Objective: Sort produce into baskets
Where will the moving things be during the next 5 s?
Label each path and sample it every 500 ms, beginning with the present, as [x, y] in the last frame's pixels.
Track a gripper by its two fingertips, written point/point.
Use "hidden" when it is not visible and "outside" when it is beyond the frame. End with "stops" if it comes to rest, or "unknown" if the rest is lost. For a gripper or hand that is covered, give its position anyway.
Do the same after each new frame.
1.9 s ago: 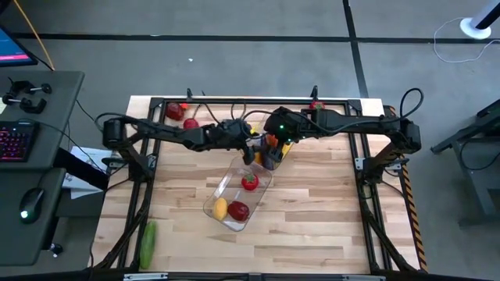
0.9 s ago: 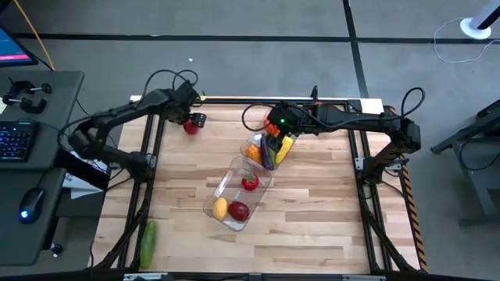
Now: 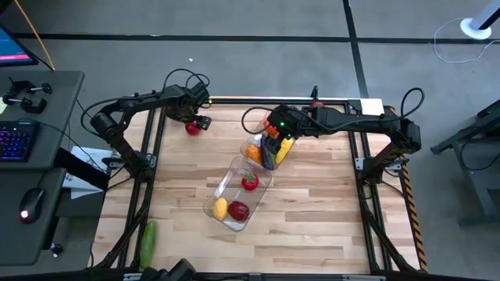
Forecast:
red tomato: [193, 127] [195, 125] [196, 125] [198, 125] [199, 125] [199, 125] [203, 127] [223, 139] [234, 176] [235, 193] [232, 194]
robot's left gripper: [185, 125]/[197, 130] [189, 119]/[200, 124] [190, 122]/[204, 129] [192, 117]/[207, 124] [190, 123]/[204, 130] [192, 124]/[207, 131] [196, 124]/[206, 129] [221, 138]/[228, 147] [239, 171]/[243, 186] [241, 171]/[245, 190] [209, 182]/[218, 199]
robot's right gripper: [264, 139]/[276, 123] [264, 139]/[276, 124] [264, 139]/[276, 124] [264, 139]/[276, 124] [264, 139]/[276, 124] [264, 140]/[276, 124] [264, 140]/[276, 124] [279, 145]/[289, 128] [276, 143]/[287, 126] stops

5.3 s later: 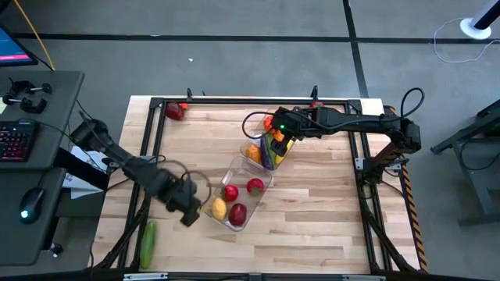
red tomato: [230, 193] [230, 193] [230, 193] [231, 193] [235, 192] [238, 191] stops
green cucumber: [148, 244] [148, 245] [148, 246] [149, 247] [150, 247] [151, 249] [160, 247] [194, 208] [244, 152] [268, 132] [273, 133]
robot's left gripper: [175, 204]/[190, 218] [147, 221]/[157, 240] [142, 227]/[151, 246] [151, 230]/[161, 249] [149, 228]/[159, 247] [149, 233]/[157, 248] [159, 235]/[162, 241] [194, 200]/[196, 204] [238, 141]/[241, 145] [267, 122]/[270, 125] [271, 118]/[276, 128]
robot's right gripper: [272, 142]/[283, 125] [268, 140]/[279, 123] [268, 140]/[279, 124] [268, 140]/[279, 124] [268, 140]/[279, 124] [268, 141]/[279, 124] [268, 141]/[279, 124] [271, 142]/[282, 125] [300, 143]/[312, 125] [316, 146]/[332, 131] [316, 145]/[333, 130]

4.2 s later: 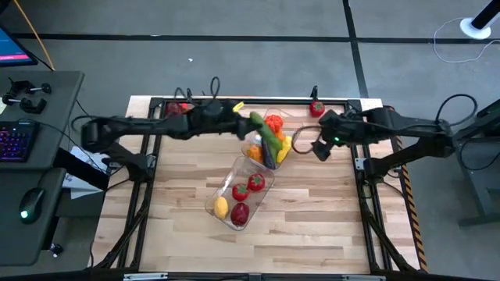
green cucumber: [266, 131] [270, 132] [274, 133] [279, 134] stops
robot's left gripper: [258, 123]/[261, 125] [269, 122]/[273, 128] [269, 117]/[273, 128] [221, 97]/[230, 109] [179, 103]/[192, 109] [178, 87]/[189, 95] [175, 91]/[187, 102] [174, 91]/[187, 102] [166, 107]/[181, 116] [167, 102]/[180, 112] [167, 106]/[180, 115]
robot's right gripper: [312, 143]/[326, 127] [316, 146]/[332, 130] [316, 145]/[333, 130] [316, 142]/[333, 127] [316, 139]/[333, 124] [316, 139]/[333, 124] [310, 132]/[330, 121] [277, 158]/[292, 141] [277, 145]/[287, 128] [267, 143]/[278, 127] [263, 140]/[276, 126]

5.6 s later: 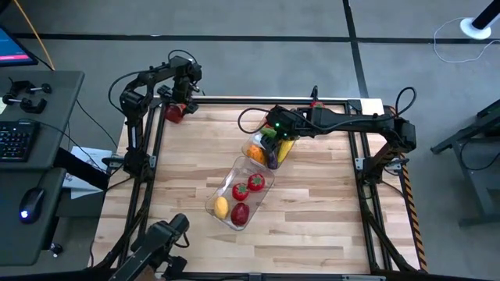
dark red apple: [173, 113] [187, 127] [200, 141] [209, 148] [209, 149] [209, 149] [209, 149] [206, 143] [209, 139] stops
robot's left gripper: [169, 109]/[182, 118] [187, 120]/[197, 126] [215, 136]/[222, 144] [213, 127]/[220, 137] [199, 132]/[211, 137] [204, 143]/[217, 149] [201, 142]/[217, 149] [198, 146]/[214, 150] [199, 136]/[216, 138] [203, 131]/[219, 131] [203, 134]/[218, 139]
robot's right gripper: [262, 139]/[276, 125] [270, 142]/[282, 127] [282, 145]/[294, 129] [288, 141]/[298, 124] [286, 138]/[297, 121] [283, 140]/[294, 124] [283, 140]/[293, 124] [279, 140]/[289, 124] stops

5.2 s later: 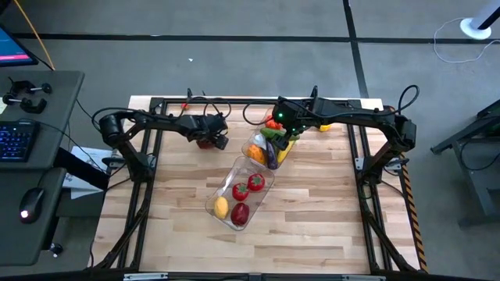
red tomato: [240, 192] [240, 192] [240, 192] [240, 192] [240, 192] [240, 192] [232, 198] [224, 204] [222, 203] [224, 198] [225, 198]
dark red apple: [205, 140] [207, 133] [209, 125] [217, 128] [230, 134] [244, 137] [241, 160] [239, 184] [239, 193] stops
robot's left gripper: [204, 134]/[218, 141] [204, 135]/[218, 143] [208, 121]/[220, 131] [220, 116]/[230, 125] [239, 133]/[245, 144] [252, 133]/[259, 143] [257, 135]/[262, 143] [259, 166]/[261, 182] [259, 162]/[264, 177] [258, 123]/[268, 126] [253, 83]/[262, 87]
robot's right gripper: [276, 140]/[286, 125] [275, 140]/[286, 125] [275, 140]/[286, 125] [292, 145]/[301, 128] [307, 149]/[314, 131] [322, 162]/[334, 149] [310, 167]/[319, 157] [296, 164]/[301, 157] [294, 148]/[299, 145] [299, 131]/[312, 132] [316, 120]/[331, 128]

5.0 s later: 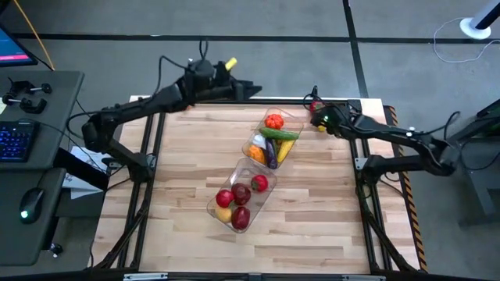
yellow lemon: [324, 125] hidden hidden hidden [310, 116] [284, 129] [271, 143] [263, 157] [258, 174] [256, 193] [258, 198]
robot's left gripper: [253, 83]/[262, 87] [227, 73]/[236, 79] [218, 63]/[228, 67] [222, 65]/[232, 70] [226, 74]/[234, 81] [225, 84]/[236, 90] [243, 100]/[246, 106] [227, 118]/[228, 133] [222, 128]/[221, 139] [221, 118]/[221, 129] [214, 96]/[221, 101]
robot's right gripper: [316, 120]/[331, 128] [320, 122]/[334, 133] [322, 123]/[336, 135] [324, 128]/[336, 133] [311, 122]/[320, 122] [275, 131]/[278, 128] [265, 156]/[267, 151] [257, 161]/[262, 155] [248, 180]/[253, 175] [247, 191]/[254, 179] [257, 174]/[263, 161]

